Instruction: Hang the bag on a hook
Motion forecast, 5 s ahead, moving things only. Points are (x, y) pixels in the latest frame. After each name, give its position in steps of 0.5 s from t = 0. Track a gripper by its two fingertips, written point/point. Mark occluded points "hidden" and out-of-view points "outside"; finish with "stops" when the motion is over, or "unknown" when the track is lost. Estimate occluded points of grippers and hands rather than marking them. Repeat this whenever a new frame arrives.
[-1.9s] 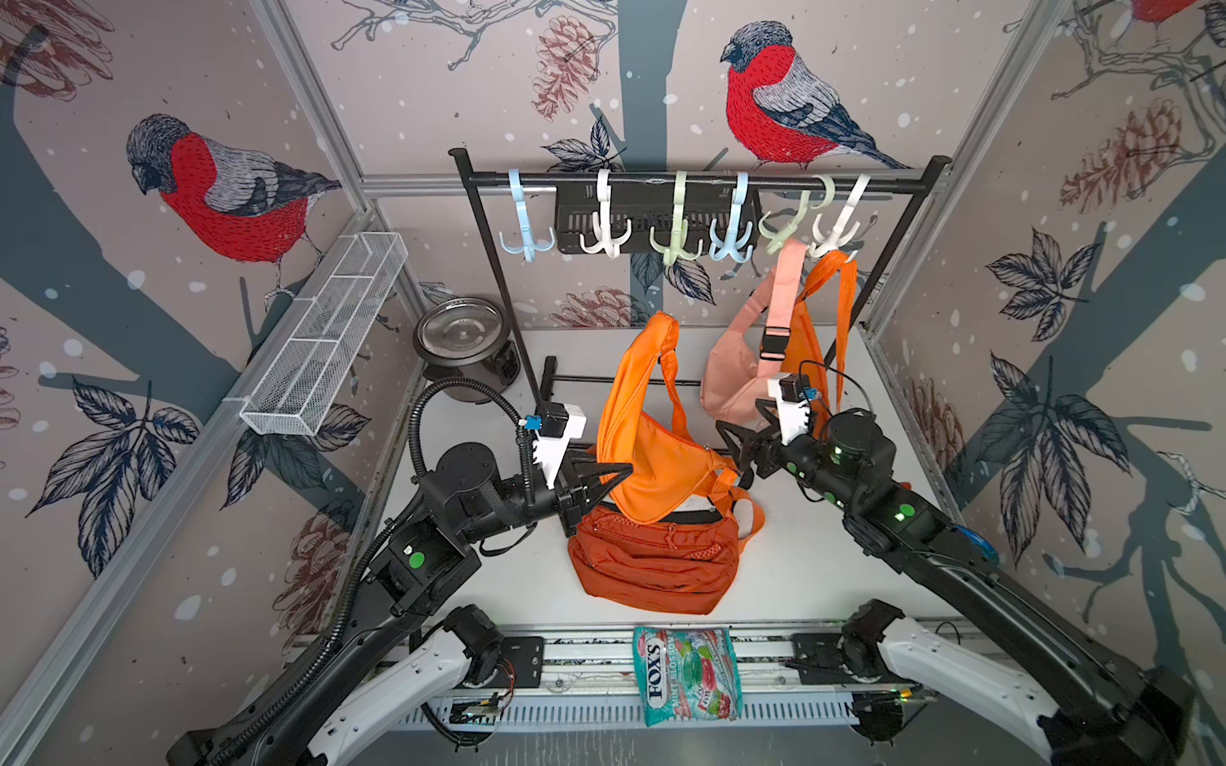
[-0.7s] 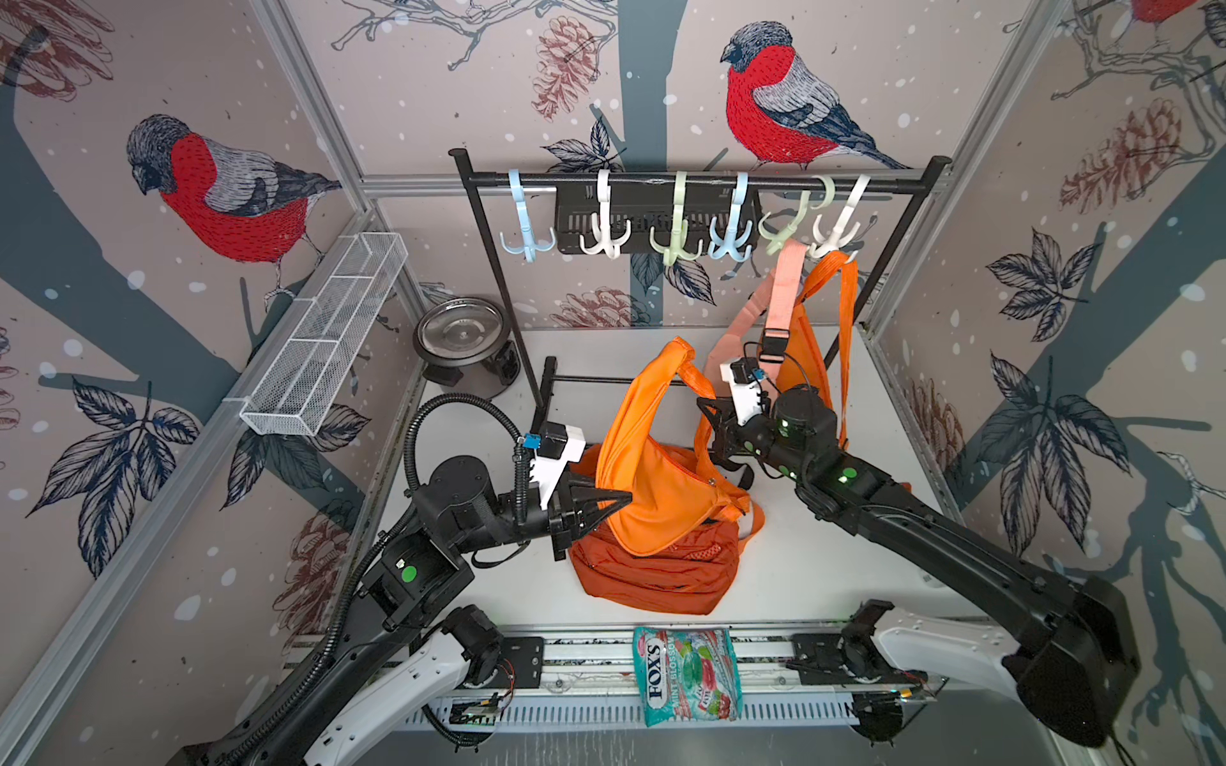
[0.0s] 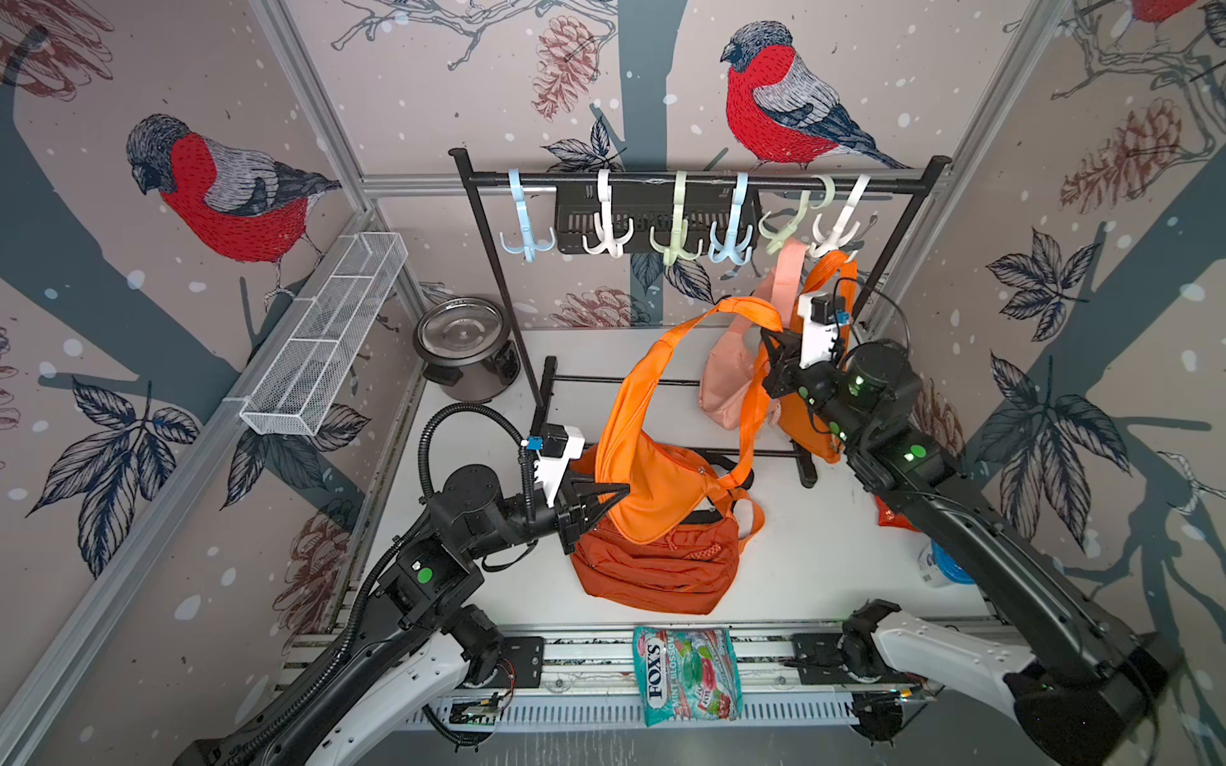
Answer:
bright orange sling bag: (663, 456) (674, 430) (683, 417) (688, 412) (694, 414) (707, 427) (717, 422) (718, 382) (693, 364) (716, 373) (713, 364)
robot's left gripper: (628, 484)/(630, 487) (644, 465)/(646, 467) (653, 446)/(655, 448) (659, 446)/(661, 448) (666, 443)/(667, 445) (680, 459)/(682, 461) (682, 458)/(694, 470) (652, 440)/(678, 461) (607, 428)/(638, 442) (556, 434)/(584, 429) (552, 438)/(577, 432)
robot's right gripper: (763, 329)/(765, 328) (758, 276)/(760, 275) (752, 252)/(754, 251) (741, 260)/(743, 260) (739, 271)/(741, 270) (755, 288)/(759, 287) (779, 294)/(794, 293) (797, 301)/(825, 299) (776, 326)/(822, 316) (692, 422)/(730, 384) (655, 524)/(678, 476)

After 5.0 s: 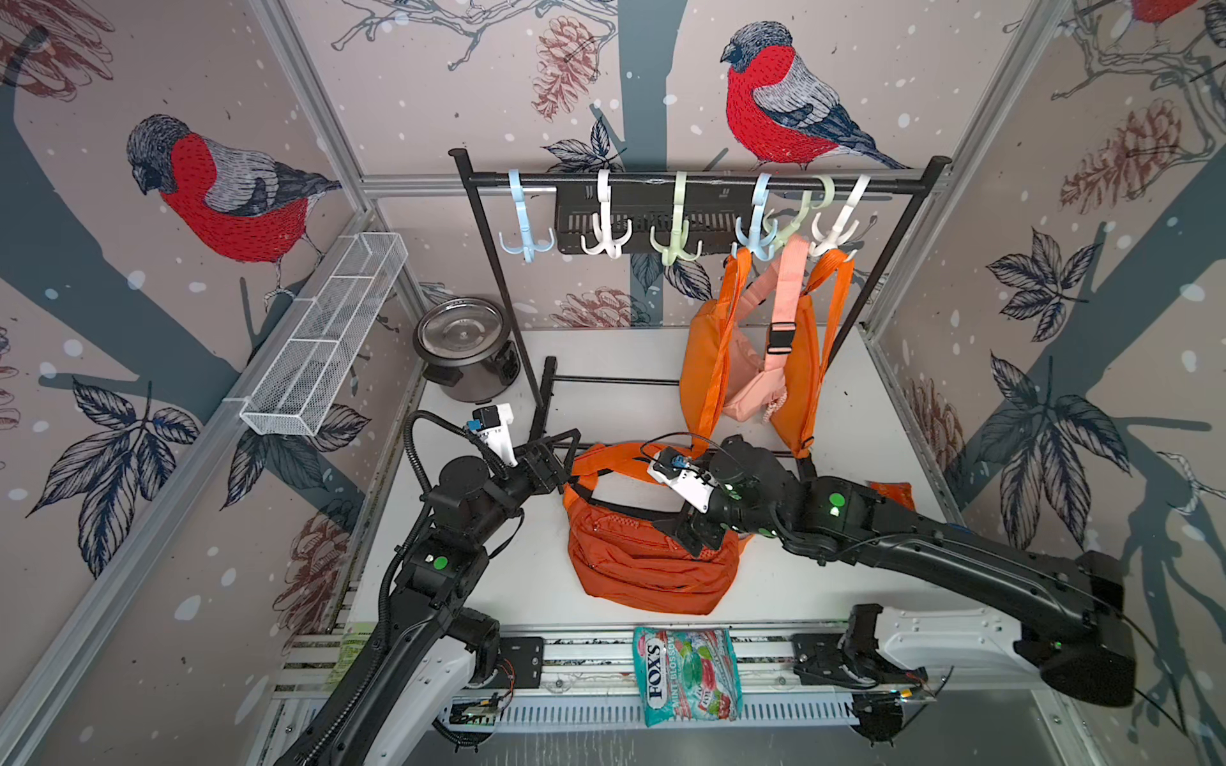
dark orange waist bag: (655, 532) (655, 532) (655, 532) (653, 523) (646, 483) (657, 476) (668, 468) (668, 463) (659, 462) (651, 462) (647, 465)
robot's left gripper: (552, 438)/(577, 432) (545, 436)/(571, 437) (541, 439)/(567, 442) (539, 440)/(565, 443) (557, 434)/(581, 440) (633, 446)/(655, 458) (658, 437)/(682, 448) (665, 439)/(666, 440) (647, 436)/(649, 438) (636, 438)/(638, 441) (631, 447)/(633, 450)
robot's right gripper: (655, 524)/(678, 476) (641, 561)/(659, 512) (635, 581)/(650, 535) (641, 565)/(642, 563) (657, 483)/(658, 481) (667, 458)/(669, 456) (651, 472)/(652, 470) (645, 488)/(669, 454) (699, 458)/(729, 423) (698, 447)/(726, 421) (675, 445)/(696, 424)

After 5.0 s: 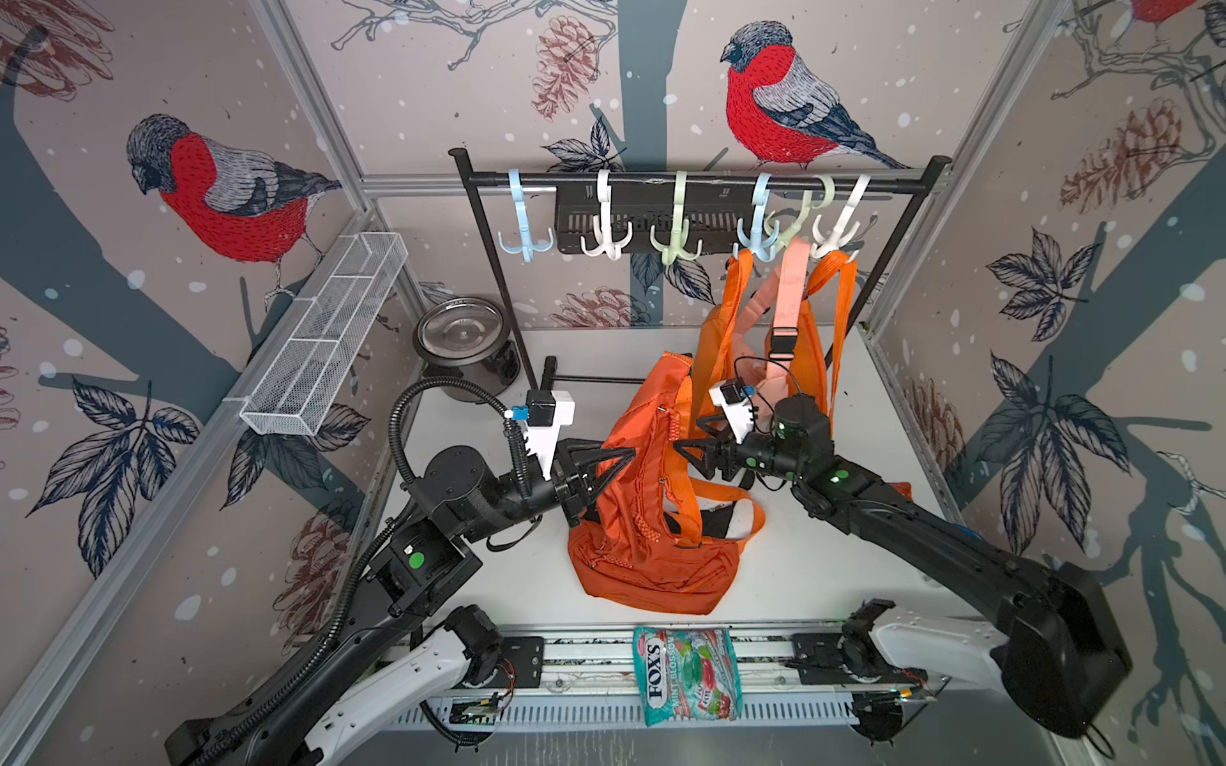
dark orange waist bag: (647, 465) (640, 475) (629, 473) (632, 451) (635, 420) (629, 403) (630, 403) (630, 410) (639, 422) (651, 422) (654, 411)
robot's left gripper: (631, 447)/(633, 450) (620, 454)/(622, 457) (593, 457)/(595, 460) (600, 451)/(602, 453) (600, 425)/(603, 427) (596, 409)/(599, 411) (594, 402)/(596, 404) (599, 407)/(602, 409) (608, 422)/(611, 423) (618, 428)/(626, 430) (613, 427)/(640, 435)
robot's right gripper: (675, 445)/(696, 424) (692, 420)/(694, 419) (721, 370)/(722, 370) (724, 305)/(725, 304) (717, 251)/(719, 251) (709, 237)/(711, 237) (698, 243)/(700, 242) (694, 256)/(696, 256) (697, 278)/(703, 275) (704, 297)/(721, 290) (704, 319)/(746, 301)

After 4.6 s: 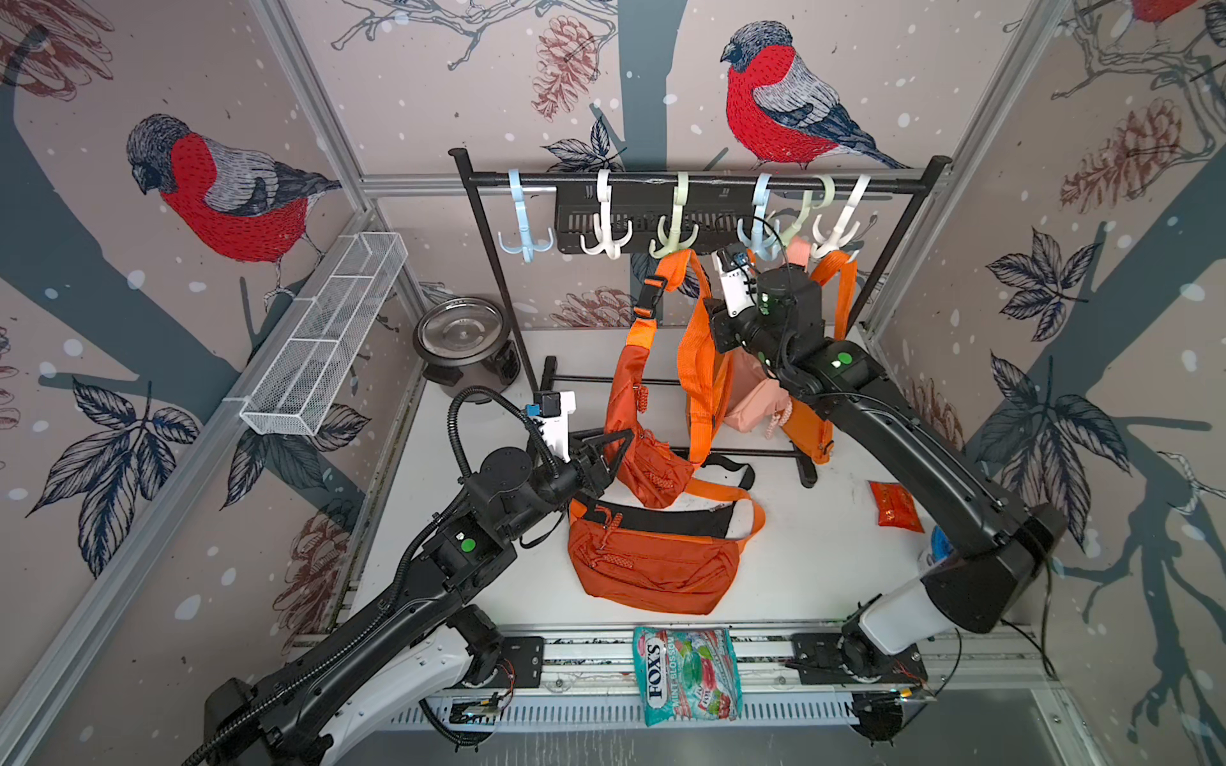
dark orange waist bag: (653, 421) (655, 409) (656, 396) (660, 376) (662, 355) (661, 362) (662, 361) (655, 349) (657, 350) stops
dark orange waist bag: (655, 557) (655, 557) (655, 557) (655, 557) (655, 557) (655, 557) (644, 540) (662, 471) (662, 450) (651, 448) (642, 448)
robot's left gripper: (617, 428)/(631, 432) (613, 426)/(640, 434) (602, 431)/(632, 440) (560, 450)/(589, 443) (545, 453)/(570, 446) (534, 447)/(560, 441) (521, 442)/(547, 438) (534, 428)/(562, 430) (619, 431)/(641, 449) (650, 426)/(673, 445) (650, 431)/(652, 433)
robot's right gripper: (705, 301)/(726, 292) (704, 325)/(749, 305) (704, 365)/(750, 341) (657, 469)/(687, 425) (637, 589)/(649, 535) (634, 617)/(643, 573) (627, 579)/(628, 575) (660, 485)/(662, 481) (680, 437)/(683, 433) (636, 462)/(639, 457) (641, 482)/(666, 439)

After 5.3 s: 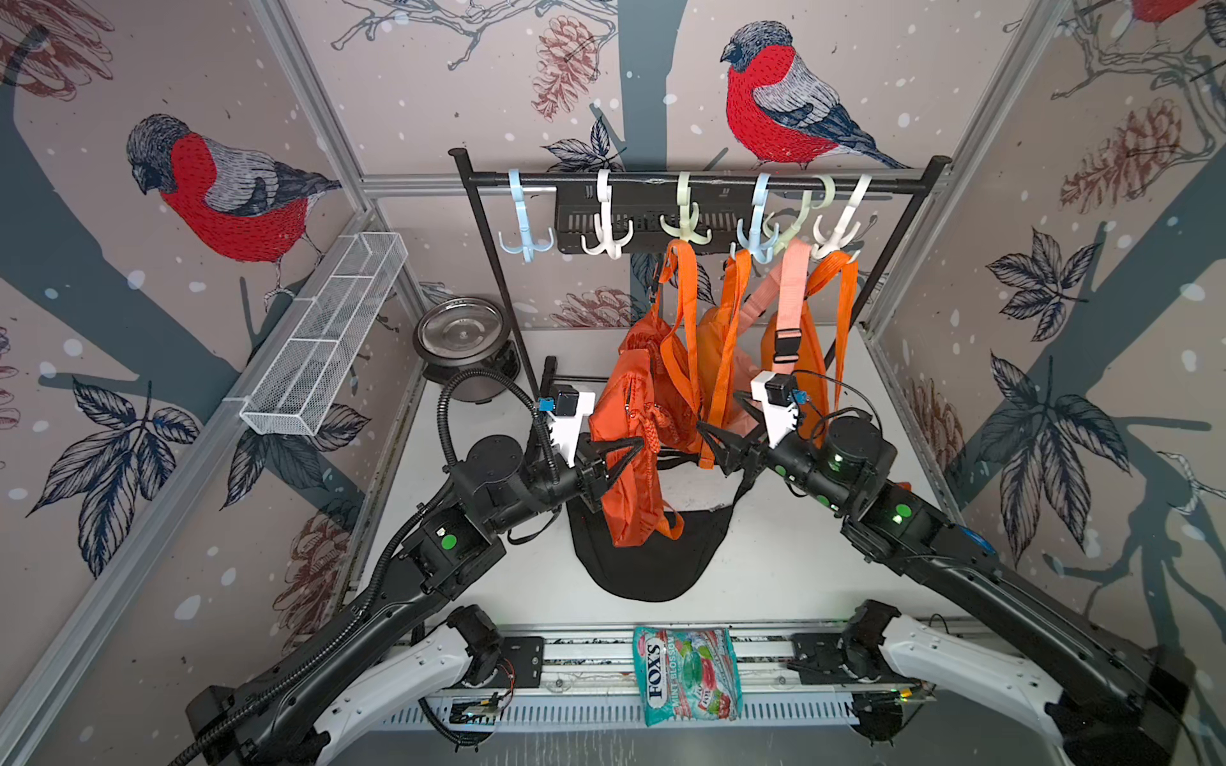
dark orange waist bag: (630, 450) (632, 454) (628, 460) (613, 451) (584, 427) (574, 385) (565, 358) (567, 368) (569, 386) (575, 405) (583, 412)
robot's left gripper: (640, 439)/(642, 441) (643, 453)/(645, 456) (640, 461)/(641, 464) (626, 463)/(628, 466) (590, 432)/(593, 434) (582, 397)/(584, 398) (563, 366)/(566, 367) (569, 376)/(572, 376) (571, 393)/(574, 393) (579, 417)/(581, 417) (588, 427)/(590, 427)
robot's right gripper: (698, 424)/(732, 396) (679, 453)/(707, 419) (648, 448)/(677, 416) (665, 404)/(666, 403) (679, 334)/(681, 333) (656, 265)/(658, 265) (640, 226)/(642, 225) (626, 242)/(633, 240) (617, 266)/(639, 255) (622, 282)/(648, 268) (624, 303)/(650, 289)

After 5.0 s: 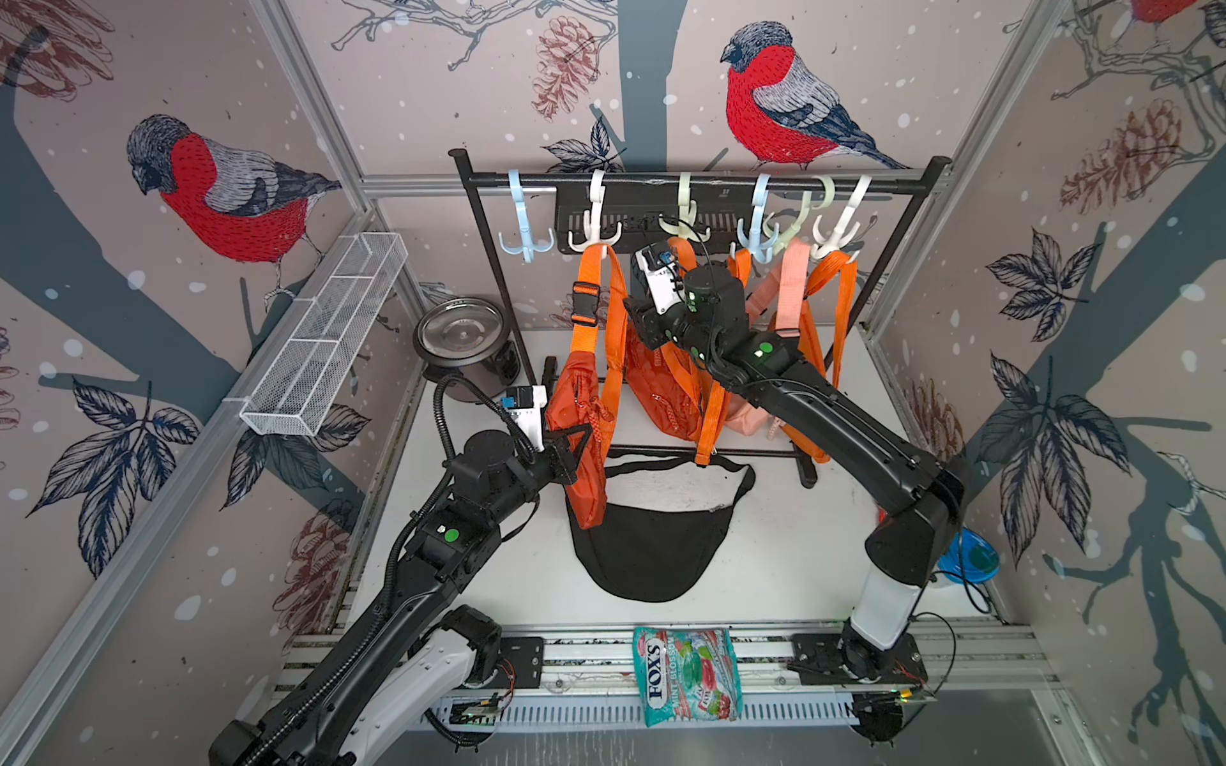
dark orange waist bag: (582, 412) (592, 414) (604, 410) (627, 401) (621, 385) (615, 385) (613, 385) (615, 385) (598, 375) (605, 372) (613, 376)
robot's left gripper: (588, 427)/(590, 427) (593, 433)/(595, 433) (608, 428)/(610, 428) (636, 421)/(647, 422) (612, 417)/(639, 422) (573, 399)/(604, 406) (577, 422)/(606, 424) (606, 431)/(624, 433) (600, 403)/(601, 403) (612, 397)/(615, 397) (619, 388)/(643, 392)
robot's right gripper: (624, 302)/(650, 288) (627, 316)/(657, 300) (635, 329)/(672, 310) (648, 334)/(690, 315) (664, 356)/(709, 334) (647, 433)/(685, 396) (643, 488)/(675, 453) (649, 499)/(683, 467) (661, 498)/(697, 467) (660, 510)/(694, 477) (645, 557)/(676, 513)

